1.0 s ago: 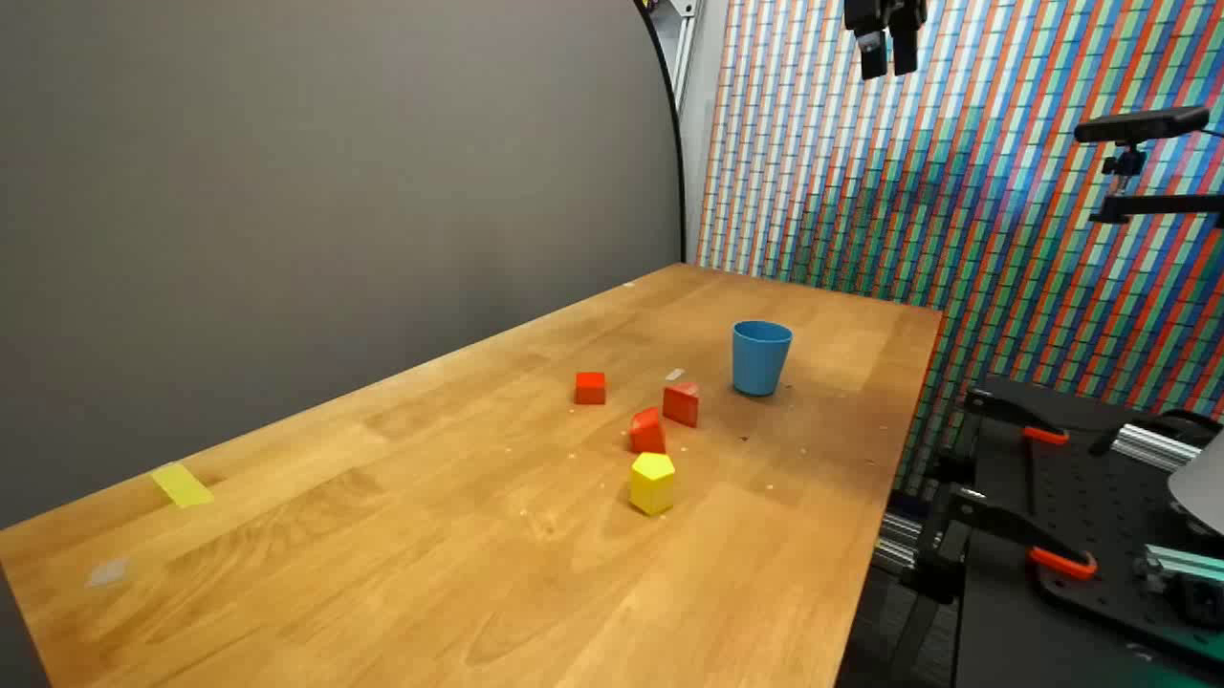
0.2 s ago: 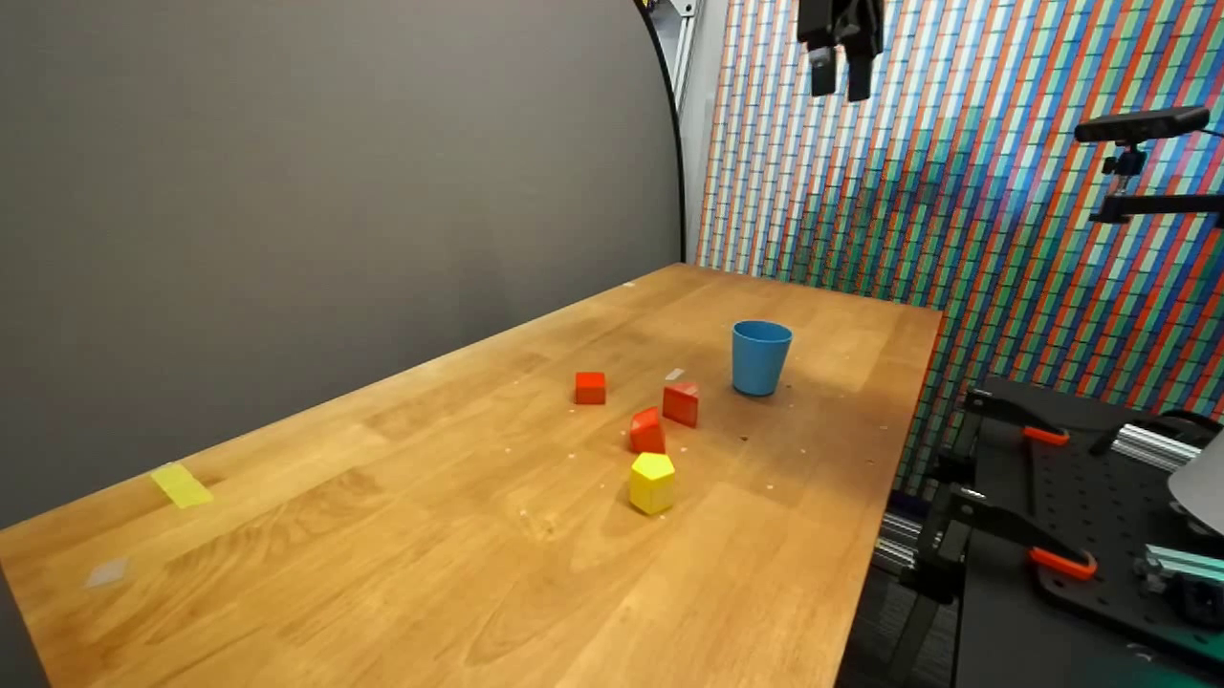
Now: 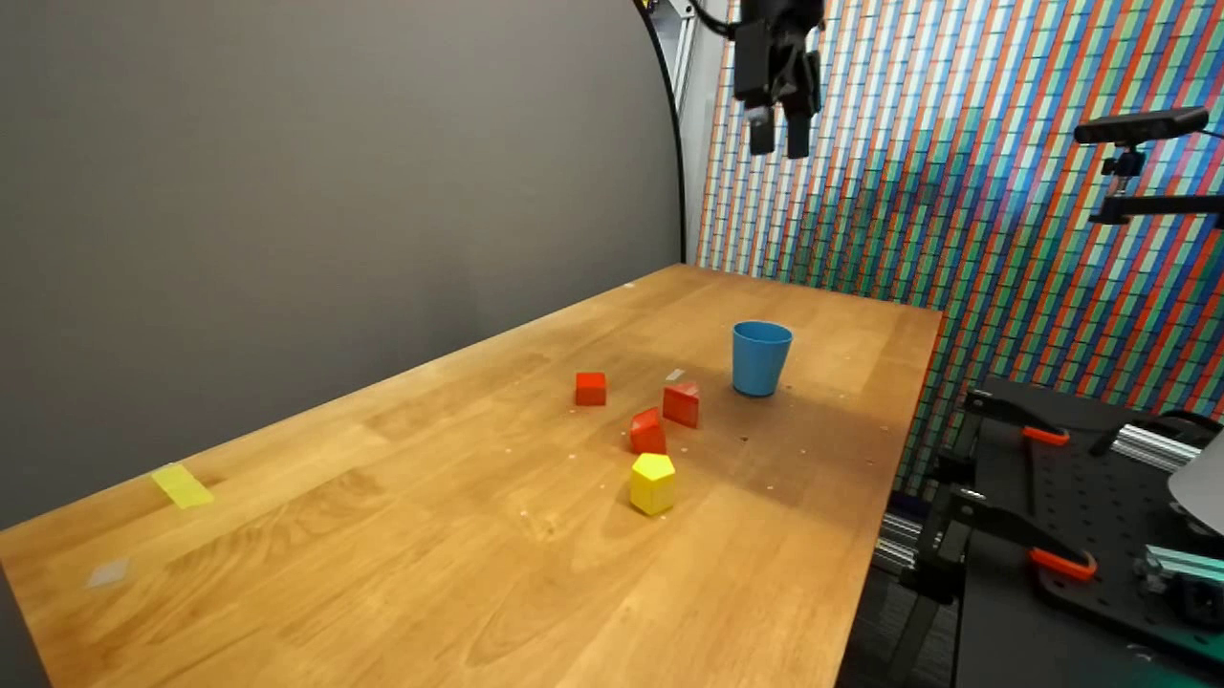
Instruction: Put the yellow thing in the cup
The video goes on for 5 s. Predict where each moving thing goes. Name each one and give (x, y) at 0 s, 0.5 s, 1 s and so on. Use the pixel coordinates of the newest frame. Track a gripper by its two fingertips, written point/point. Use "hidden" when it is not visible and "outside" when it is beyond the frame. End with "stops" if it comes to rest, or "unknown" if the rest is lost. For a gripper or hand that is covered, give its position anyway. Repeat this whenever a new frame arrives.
yellow pentagonal block: (652, 484) (652, 484) (650, 485) (645, 488) (647, 493) (652, 506) (652, 506) (647, 510) (676, 413) (707, 310) (746, 277)
gripper: (799, 156)/(767, 153) (727, 317)/(702, 343) (700, 406)/(681, 450) (681, 436)/(664, 487) (676, 453)/(660, 508) (673, 457)/(658, 515) (674, 466)/(664, 523) (665, 492)/(663, 522) (651, 407)/(642, 429) (708, 288)/(690, 299) (765, 279)/(743, 286)

